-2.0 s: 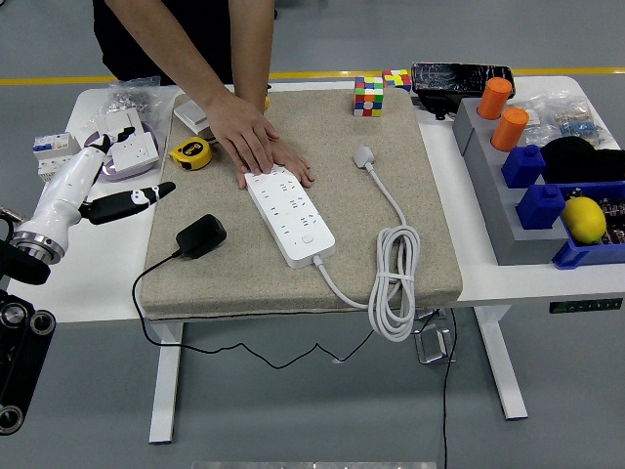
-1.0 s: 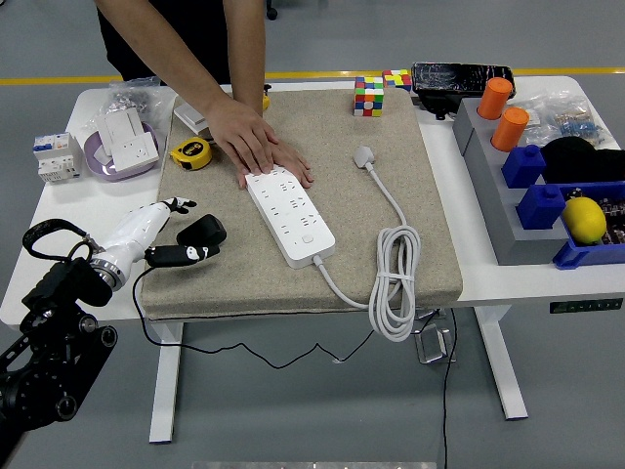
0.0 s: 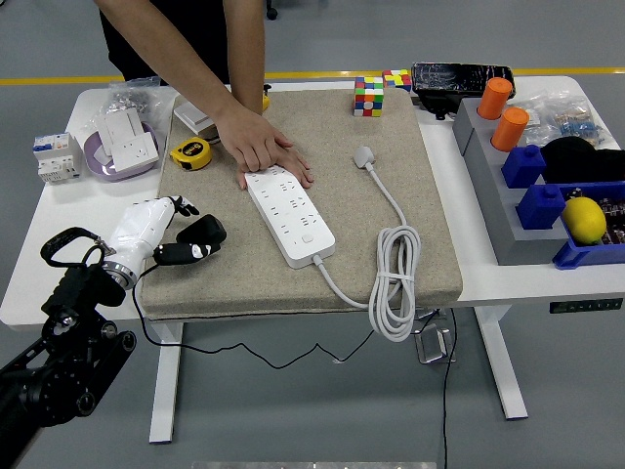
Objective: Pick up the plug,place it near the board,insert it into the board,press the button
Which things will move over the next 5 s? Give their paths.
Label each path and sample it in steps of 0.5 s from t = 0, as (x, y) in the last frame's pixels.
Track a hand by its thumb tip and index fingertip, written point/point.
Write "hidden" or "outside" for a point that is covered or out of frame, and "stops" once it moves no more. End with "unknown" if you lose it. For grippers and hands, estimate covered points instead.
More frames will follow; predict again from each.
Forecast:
black power adapter plug: (201, 236) (203, 239) (203, 229) (215, 219) (268, 208) (274, 199) (268, 201) (263, 209) (259, 212) (260, 213) (256, 210)
white and black robot hand: (219, 247)/(198, 214) (214, 256)/(198, 226) (215, 243)/(194, 218) (226, 234)/(206, 207) (275, 227)/(263, 192) (282, 217)/(271, 183) (276, 217)/(264, 185) (271, 226)/(259, 193) (266, 228)/(254, 197) (268, 229)/(256, 198) (263, 226)/(251, 194)
human hand on the left: (291, 145)/(273, 163) (278, 141)/(270, 163) (269, 139)/(263, 169) (273, 139)/(264, 171) (274, 140)/(264, 170) stops

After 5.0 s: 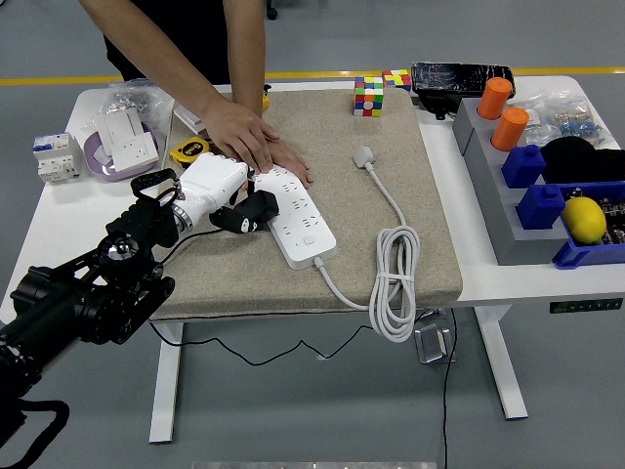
white and black robot hand: (263, 226)/(251, 194) (265, 228)/(252, 196) (265, 229)/(252, 197) (263, 234)/(251, 201) (262, 234)/(255, 197) (264, 235)/(256, 194) (271, 185)/(250, 156) (242, 151)/(230, 141) (252, 190)/(242, 179) (264, 218)/(246, 198) (273, 222)/(258, 202)

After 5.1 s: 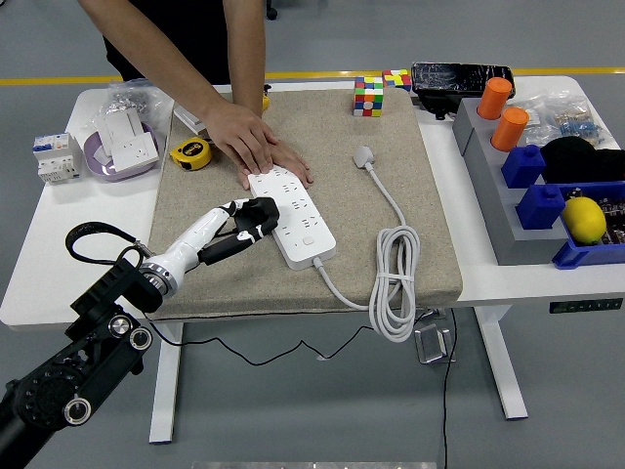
white and black robot hand: (275, 223)/(261, 202) (284, 225)/(265, 202) (291, 225)/(270, 198) (301, 227)/(280, 197) (312, 229)/(293, 197) (321, 222)/(302, 186) (317, 200)/(297, 150) (290, 244)/(267, 190) (290, 256)/(266, 199) (297, 259)/(278, 201) (305, 264)/(286, 205)

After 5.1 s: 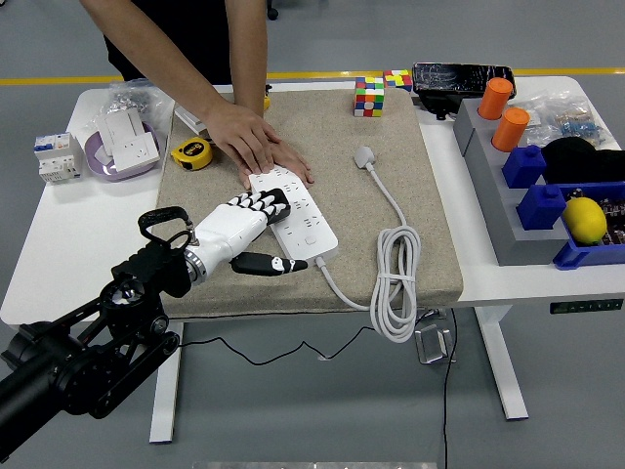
white and black robot hand: (307, 265)/(288, 206) (310, 262)/(294, 203) (310, 264)/(293, 208) (327, 225)/(310, 170) (331, 237)/(325, 172) (311, 273)/(328, 237) (293, 270)/(309, 238) (296, 270)/(312, 236) (298, 271)/(315, 236) (294, 277)/(313, 241) (292, 273)/(312, 237)

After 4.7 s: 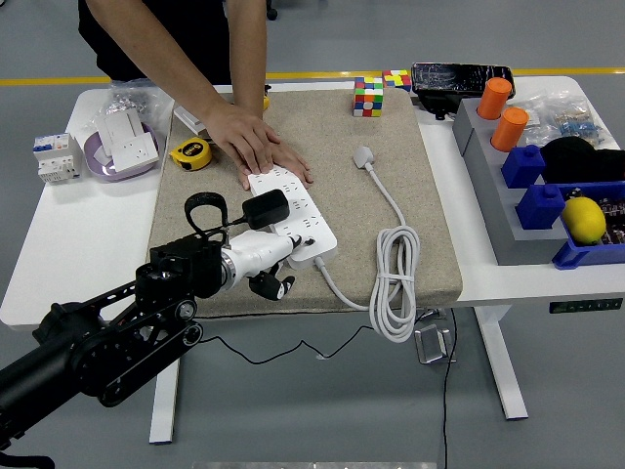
white and black robot hand: (293, 278)/(313, 241) (291, 269)/(311, 234) (305, 202)/(316, 187) (159, 127)/(167, 109) (79, 113)/(112, 109) (70, 112)/(103, 109) (70, 111)/(103, 109) (69, 110)/(104, 109) (72, 111)/(106, 110) (106, 118)/(124, 113) (209, 170)/(182, 129)
human hand on the left: (279, 142)/(267, 171) (279, 142)/(267, 171) (278, 142)/(267, 171) (274, 120)/(274, 145) (274, 182)/(289, 212) (270, 186)/(288, 206) (269, 189)/(290, 205) (269, 190)/(291, 205) (278, 164)/(294, 180) (270, 142)/(268, 169) (268, 142)/(267, 170)

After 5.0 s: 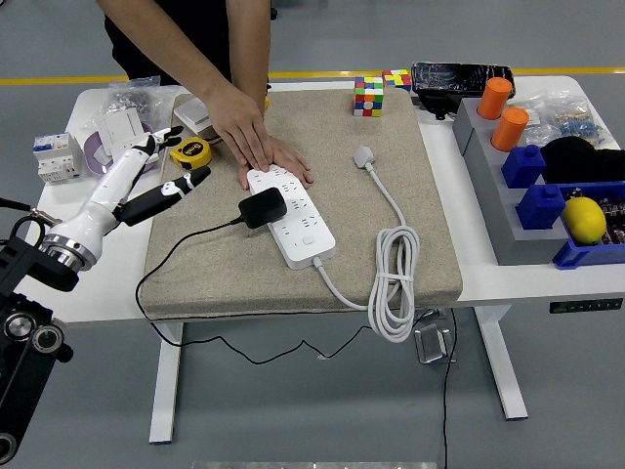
white and black robot hand: (209, 170)/(182, 129) (284, 240)/(279, 165) (286, 251)/(304, 203) (289, 265)/(316, 228) (287, 275)/(315, 236) (283, 279)/(311, 240) (280, 281)/(310, 241) (275, 279)/(304, 240) (287, 230)/(307, 187) (296, 159)/(301, 129) (293, 139)/(278, 116)

